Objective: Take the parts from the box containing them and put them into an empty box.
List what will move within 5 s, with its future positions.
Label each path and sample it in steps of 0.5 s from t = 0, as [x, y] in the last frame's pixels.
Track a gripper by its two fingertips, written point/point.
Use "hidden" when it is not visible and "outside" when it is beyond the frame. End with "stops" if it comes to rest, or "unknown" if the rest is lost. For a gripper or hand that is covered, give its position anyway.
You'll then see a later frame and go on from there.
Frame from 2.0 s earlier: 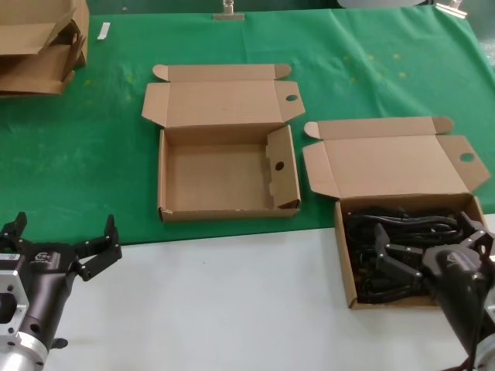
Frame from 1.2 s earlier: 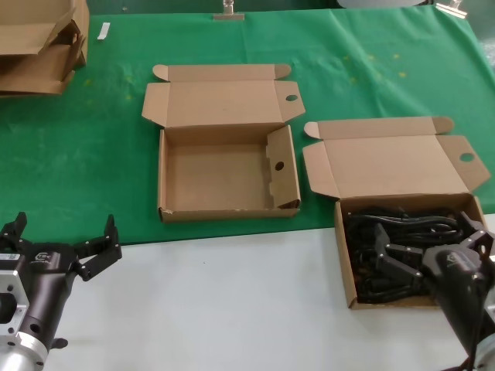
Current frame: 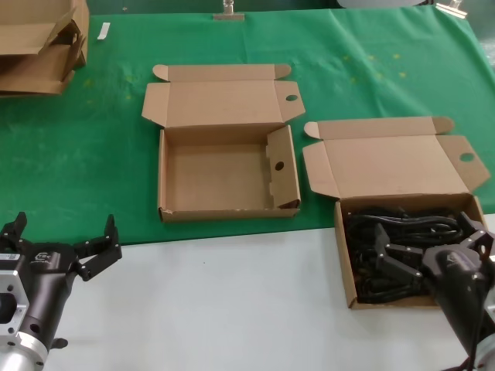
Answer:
robot's right gripper: [382, 229]/[461, 217] [382, 229]/[461, 217] [382, 229]/[461, 217] [379, 229]/[458, 214] [371, 274]/[433, 214] [422, 270]/[428, 194] [420, 275]/[406, 204] [421, 287]/[406, 217] [428, 273]/[414, 209] [414, 264]/[404, 220] [396, 257]/[391, 238]

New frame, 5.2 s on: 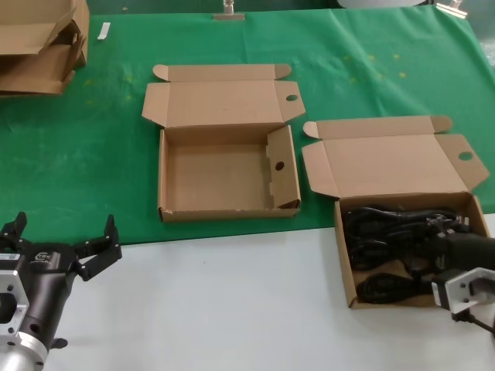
bundled black power cord: [407, 250] [394, 221] [382, 192] [323, 166] [233, 144] [234, 144] [226, 173] stops
robot's right gripper: [396, 252]/[393, 239] [404, 243]/[403, 238] [395, 211]/[394, 205] [300, 140]/[300, 134] [229, 141]/[228, 136] [227, 145]/[226, 140] [237, 147]/[234, 136] [311, 153]/[312, 117] [343, 174]/[352, 109] [328, 189]/[356, 112] [321, 195]/[371, 124]

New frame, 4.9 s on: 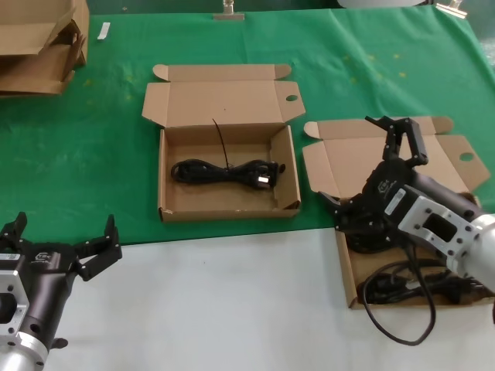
robot's right gripper: [321, 194]/[367, 121] [328, 199]/[391, 140] [348, 208]/[424, 169] [379, 227]/[459, 211] [384, 230]/[464, 218] stops

